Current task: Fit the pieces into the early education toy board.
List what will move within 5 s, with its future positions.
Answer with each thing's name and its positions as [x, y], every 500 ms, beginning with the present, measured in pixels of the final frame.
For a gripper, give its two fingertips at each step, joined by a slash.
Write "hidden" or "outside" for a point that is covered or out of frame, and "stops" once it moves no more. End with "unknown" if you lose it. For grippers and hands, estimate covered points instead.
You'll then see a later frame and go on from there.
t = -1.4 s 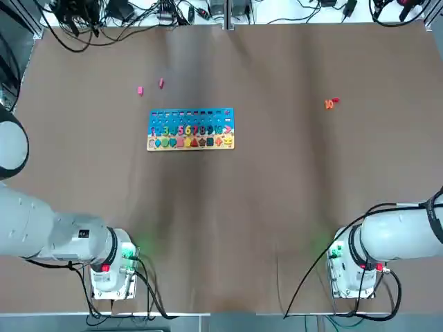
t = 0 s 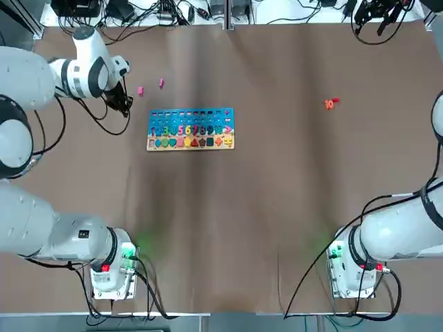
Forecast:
colorful number and shape puzzle board: [191, 129] [191, 129] [191, 129] [191, 129] [195, 129] [205, 129] [216, 129] [223, 129] [228, 128] [234, 126] [239, 124]
left gripper: [126, 116]/[129, 114] [134, 127]/[137, 124] [141, 133]/[144, 131] [145, 133]/[148, 131] [151, 133]/[154, 131] [160, 133]/[163, 131] [171, 135]/[174, 132] [178, 136]/[181, 134] [183, 134]/[186, 132] [189, 130]/[192, 128] [195, 126]/[198, 124]
right gripper: [356, 33]/[379, 34] [345, 63]/[365, 62] [336, 89]/[353, 89] [329, 98]/[345, 98] [325, 105]/[340, 104] [326, 106]/[339, 106] [326, 107]/[338, 106] stops

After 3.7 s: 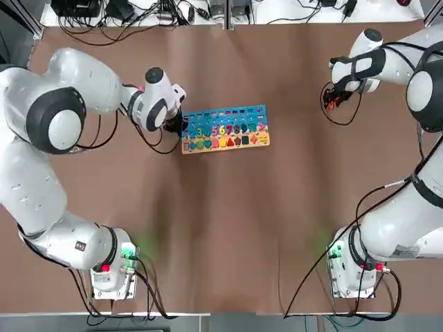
colorful number and shape puzzle board: [225, 129] [230, 127] [236, 125] [241, 123] [245, 123] [250, 122] stops
orange number 10 piece: [329, 104] [329, 104] [329, 104] [329, 104] [329, 104] [329, 104] [324, 101] [319, 97] [310, 97] [295, 103] [288, 110]
left gripper: [180, 136]/[183, 134] [186, 132]/[188, 130] [191, 128]/[194, 126] [197, 125]/[200, 123] [201, 125]/[204, 123] [206, 125]/[208, 123] [196, 115]/[200, 112] [187, 104]/[191, 102] [172, 91]/[180, 89] [150, 75]/[166, 73] [148, 73]/[164, 72]
right gripper: [325, 107]/[337, 107] [325, 107]/[336, 107] [325, 108]/[336, 107] [325, 108]/[335, 107] [326, 108]/[334, 107] [326, 108]/[334, 107] [321, 103]/[329, 103] [316, 99]/[325, 99] [307, 98]/[316, 98] [291, 104]/[300, 104] [284, 110]/[293, 110]

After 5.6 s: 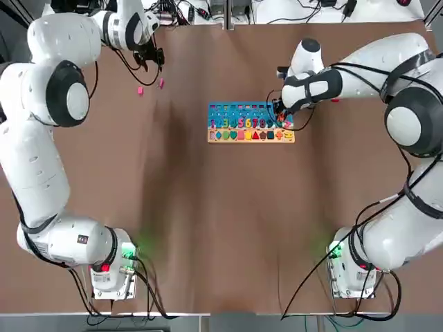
pink number 1 piece: [161, 83] [161, 83] [161, 83] [161, 83] [161, 83] [161, 83] [161, 83] [161, 84] [161, 84] [161, 84] [169, 90]
left gripper: [146, 71]/[161, 71] [148, 74]/[163, 73] [150, 79]/[164, 79] [152, 82]/[166, 82] [152, 83]/[164, 83] [153, 86]/[164, 86] [155, 87]/[164, 87] [156, 88]/[163, 88] [158, 88]/[163, 88] [159, 89]/[163, 87] [168, 95]/[172, 93]
right gripper: [276, 118]/[284, 118] [273, 121]/[282, 121] [273, 122]/[282, 122] [275, 123]/[284, 123] [275, 123]/[284, 123] [275, 124]/[283, 124] [275, 124]/[284, 124] [275, 124]/[285, 124] [274, 124]/[286, 124] [274, 123]/[286, 123] [283, 112]/[297, 113]

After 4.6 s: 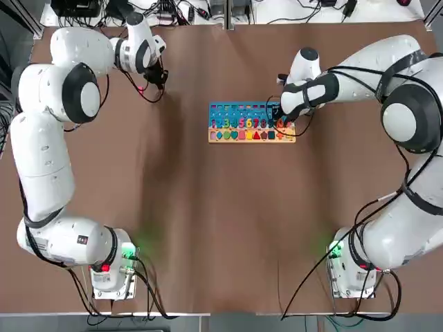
pink number 1 piece: [161, 84] [171, 92] [181, 99] [191, 107] [199, 114] [208, 122] [213, 125] stops
left gripper: [159, 89]/[163, 87] [170, 96]/[174, 95] [180, 104]/[184, 102] [190, 111]/[194, 110] [198, 118]/[202, 116] [206, 124]/[210, 123] [211, 127]/[215, 126] stops
right gripper: [273, 123]/[286, 123] [286, 109]/[300, 111] [298, 94]/[314, 98] [310, 84]/[326, 88] [320, 87]/[336, 90] [330, 90]/[345, 91] [335, 92]/[349, 93] [334, 94]/[346, 95] [333, 96]/[344, 97] [331, 99]/[342, 100] [331, 99]/[342, 100]

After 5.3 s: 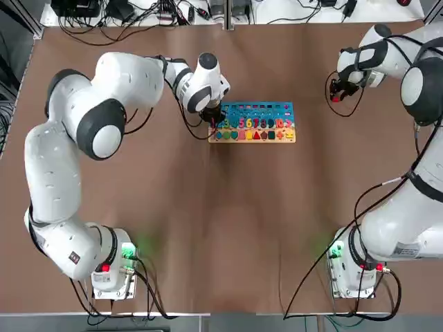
small red piece: [336, 100] [336, 100] [336, 100] [336, 100] [336, 100] [336, 100] [336, 100] [336, 100] [336, 100] [335, 95] [328, 85]
right gripper: [331, 99]/[341, 100] [331, 100]/[341, 101] [331, 101]/[341, 102] [331, 102]/[340, 103] [332, 102]/[340, 103] [332, 101]/[340, 102] [332, 100]/[340, 102] [332, 100]/[340, 102] [332, 100]/[339, 102] [331, 95]/[338, 97] [324, 86]/[331, 87]

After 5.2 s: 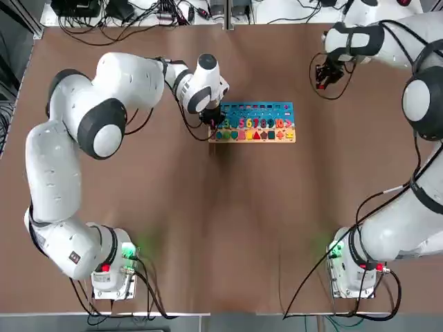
small red piece: [320, 86] [302, 93] [296, 98] [293, 103] [289, 108] [289, 110] stops
right gripper: [317, 87]/[324, 89] [299, 93]/[306, 94] [293, 98]/[300, 100] [290, 103]/[297, 104] [286, 108]/[293, 109] [285, 110]/[293, 111] stops

